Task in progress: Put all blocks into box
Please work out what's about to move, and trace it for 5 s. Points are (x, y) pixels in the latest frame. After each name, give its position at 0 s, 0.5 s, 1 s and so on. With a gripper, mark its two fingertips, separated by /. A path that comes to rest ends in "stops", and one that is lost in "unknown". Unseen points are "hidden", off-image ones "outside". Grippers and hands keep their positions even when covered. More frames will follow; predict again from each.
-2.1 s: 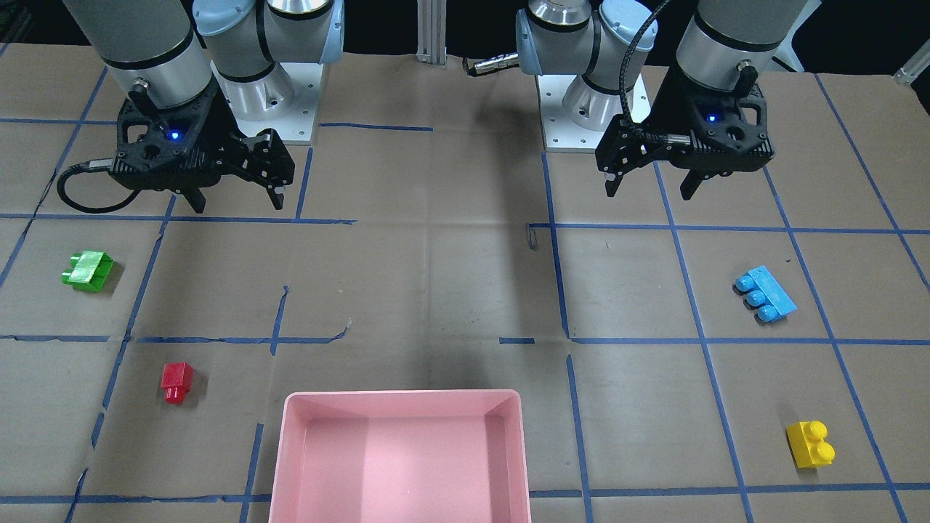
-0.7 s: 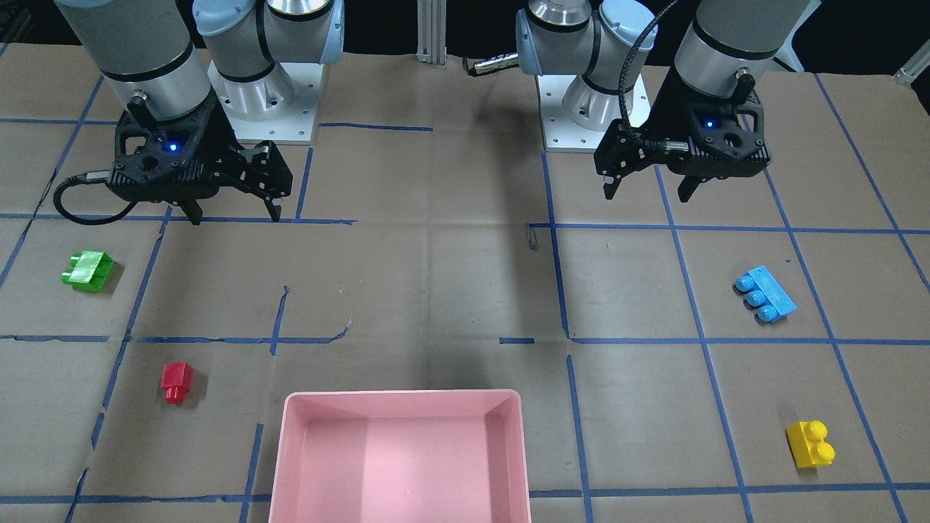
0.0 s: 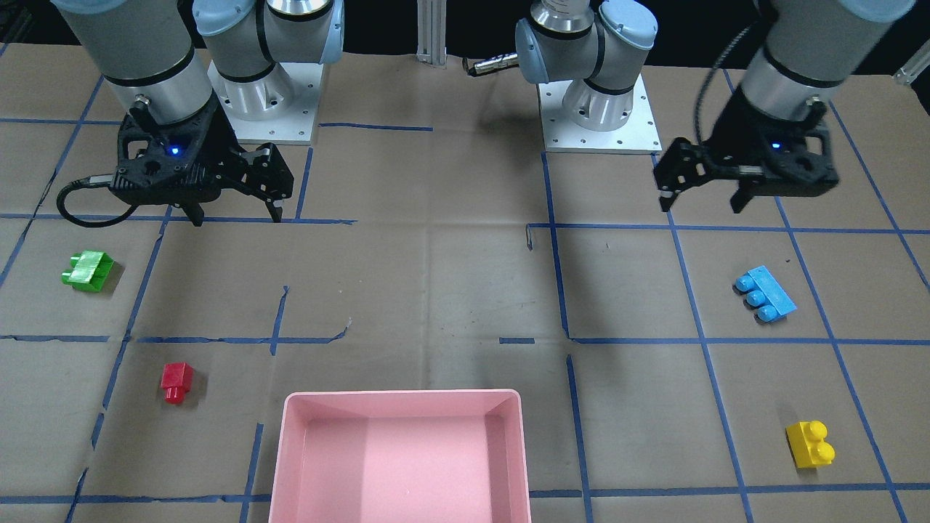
blue block: (764, 293) (764, 293) (764, 293) (764, 293) (764, 293) (764, 293) (764, 293) (765, 293) (768, 292) (765, 296) (750, 312)
robot's left gripper: (729, 209)/(665, 209) (832, 203)/(779, 211) (851, 209)/(808, 221) (839, 250)/(798, 263) (814, 288)/(776, 301) (800, 308)/(762, 321) (801, 305)/(762, 318) (790, 298)/(753, 311) (788, 298)/(757, 309) (787, 299)/(764, 308) (811, 299)/(786, 308)
robot's right gripper: (277, 220)/(206, 223) (281, 223)/(211, 226) (263, 229)/(192, 233) (104, 224)/(25, 238) (30, 225)/outside (69, 245)/(5, 251) (93, 254)/(36, 260) (94, 266)/(38, 271) (101, 269)/(47, 271) (107, 272)/(56, 272) (108, 274)/(57, 275)

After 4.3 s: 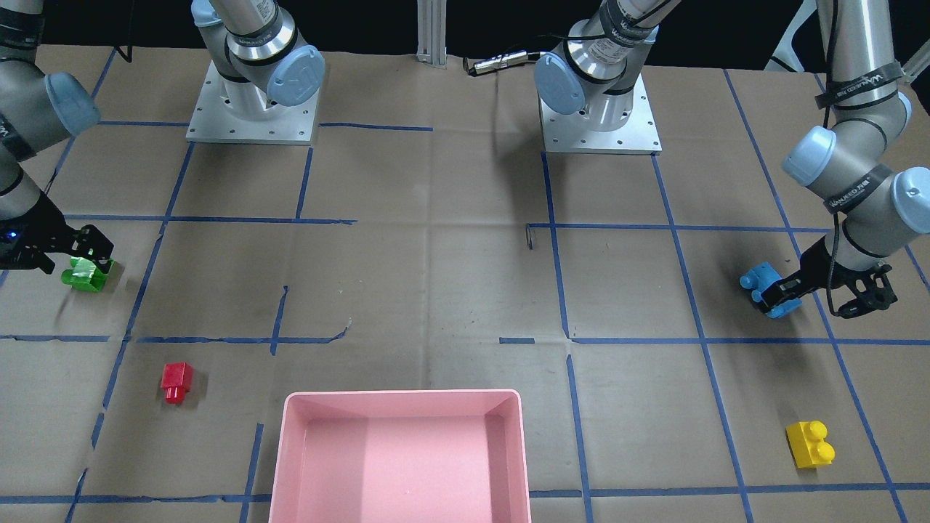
green block: (86, 273) (84, 272) (82, 271) (80, 270) hidden hidden hidden hidden hidden (316, 411) (356, 449)
blue block: (770, 291) (755, 306) (739, 322) (724, 338) (629, 394) (523, 455) (459, 492) (447, 500) (434, 508) (426, 513) (426, 513)
robot's left gripper: (785, 299)/(761, 308) (800, 298)/(776, 308) (827, 311)/(799, 318) (761, 352)/(722, 354) (592, 424)/(545, 422) (513, 514)/(468, 511) outside (511, 506)/(438, 511) (647, 448)/(570, 451) (777, 385)/(707, 387) (888, 375)/(828, 377)
robot's right gripper: (106, 270)/(54, 271) (108, 274)/(57, 275) (108, 274)/(62, 274) (101, 270)/(66, 270) (73, 268)/(36, 269) (8, 274)/outside outside (64, 322)/(11, 339) (221, 346)/(175, 369) (358, 412)/(316, 439) (393, 440)/(351, 468)

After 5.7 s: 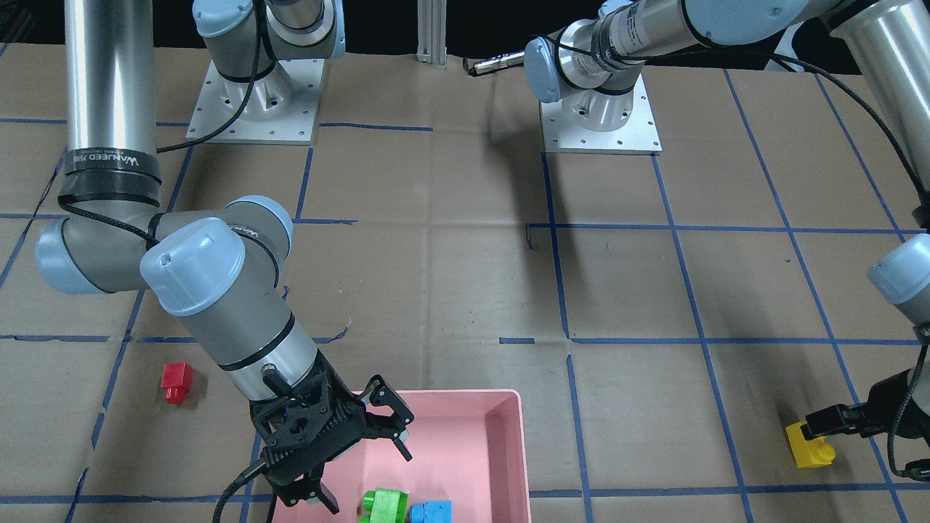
yellow block: (809, 445) (809, 445) (812, 444) (816, 442) (828, 437) (755, 440) (597, 450) (504, 456) hidden hidden hidden
red block: (176, 382) (176, 382) (176, 382) (176, 382) (176, 382) (176, 382) (176, 382) (176, 382) (171, 391) (158, 416) (145, 441)
robot's left gripper: (858, 431)/(807, 433) (831, 447)/(784, 449) (822, 447)/(793, 449) (821, 445)/(802, 447) (843, 439)/(823, 440) (790, 452)/(763, 448) (596, 453)/(568, 449) (493, 474)/(467, 473) (493, 517)/(437, 515) (508, 509)/(432, 506) (583, 410)/(502, 411)
robot's right gripper: (405, 458)/(338, 505) (384, 456)/(313, 502) (271, 429)/(188, 458) (184, 408)/(102, 418) (177, 376)/(107, 378) (189, 370)/(127, 372) (201, 372)/(141, 376) (209, 366)/(153, 369) (205, 364)/(152, 366) (188, 370)/(167, 371) (160, 395)/(137, 396)

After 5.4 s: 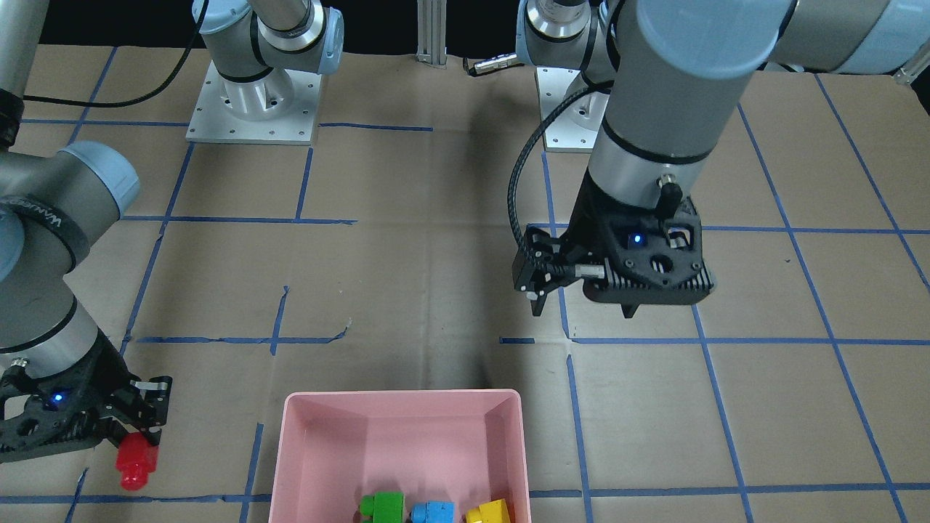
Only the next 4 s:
red block: (135, 459) (329, 494) hidden hidden hidden hidden hidden hidden hidden
robot's left gripper: (623, 311)/(542, 309) (667, 230)/(595, 225) (661, 216)/(593, 211) stops
robot's right gripper: (164, 440)/(137, 445) (331, 474)/(306, 488) (421, 482)/(398, 498) (439, 481)/(383, 522) (426, 476)/outside (347, 398)/(270, 434) (305, 246)/(224, 261) (290, 181)/(215, 188) (294, 170)/(223, 176)

